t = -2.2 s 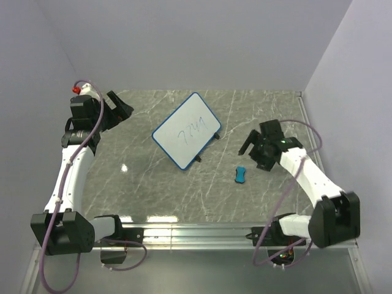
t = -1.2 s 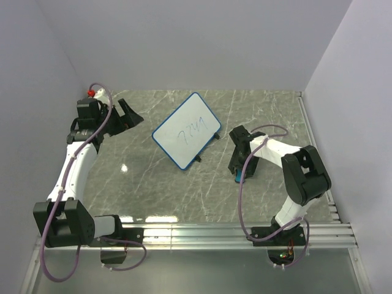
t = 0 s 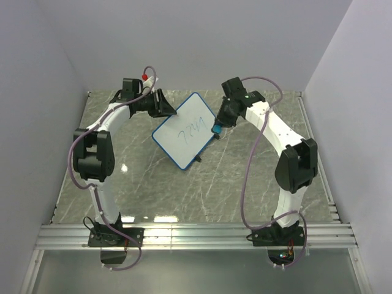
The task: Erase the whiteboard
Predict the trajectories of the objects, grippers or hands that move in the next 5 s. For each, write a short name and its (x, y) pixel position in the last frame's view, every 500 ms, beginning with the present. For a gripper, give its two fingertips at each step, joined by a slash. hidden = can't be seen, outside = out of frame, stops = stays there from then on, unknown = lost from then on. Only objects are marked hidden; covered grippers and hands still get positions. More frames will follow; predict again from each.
blue eraser: (217, 127) (195, 119) (181, 132) (185, 140) (182, 141) (174, 134) (174, 134) (180, 138) (183, 140) (186, 136) (194, 111)
robot's right gripper: (216, 123)/(220, 125) (194, 114)/(197, 116) (180, 128)/(184, 130) (184, 137)/(188, 138) (191, 150)/(195, 151) (173, 130)/(176, 133) (174, 131)/(177, 133) (179, 134)/(183, 137) (183, 136)/(188, 139) (184, 136)/(189, 139) (197, 104)/(200, 108)

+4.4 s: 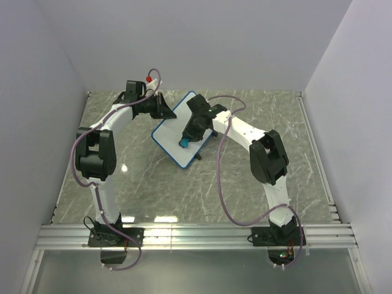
blue eraser: (184, 142) (194, 111) (189, 123) (195, 127) (215, 115) (193, 119) (189, 128) (214, 117) (200, 127) (188, 134) (173, 136)
robot's right gripper: (184, 137)/(188, 140) (193, 107)/(196, 110) (194, 111)/(197, 115) (183, 133)/(187, 136) (216, 111)/(218, 115) (186, 118)/(189, 122) (189, 123)/(192, 127) (216, 113)/(219, 117) (199, 126)/(202, 130) (188, 130)/(190, 134) (164, 132)/(167, 135)

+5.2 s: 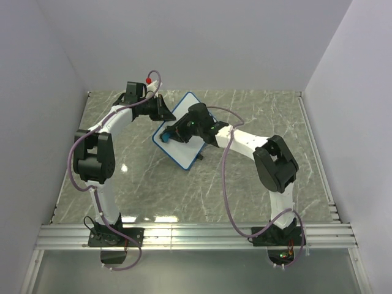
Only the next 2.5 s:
blue eraser: (165, 137) (196, 144) (196, 136) (221, 150) (234, 164) (235, 166)
robot's left gripper: (175, 119)/(175, 119) (175, 119)/(176, 119) (176, 119)/(176, 119) (168, 130)/(181, 127) (164, 123)/(179, 121) (142, 113)/(161, 110)
robot's right gripper: (166, 132)/(168, 136) (196, 141)/(199, 144) (198, 132)/(201, 136) (225, 138)/(228, 141) (222, 146)/(238, 156) (234, 140)/(251, 149)

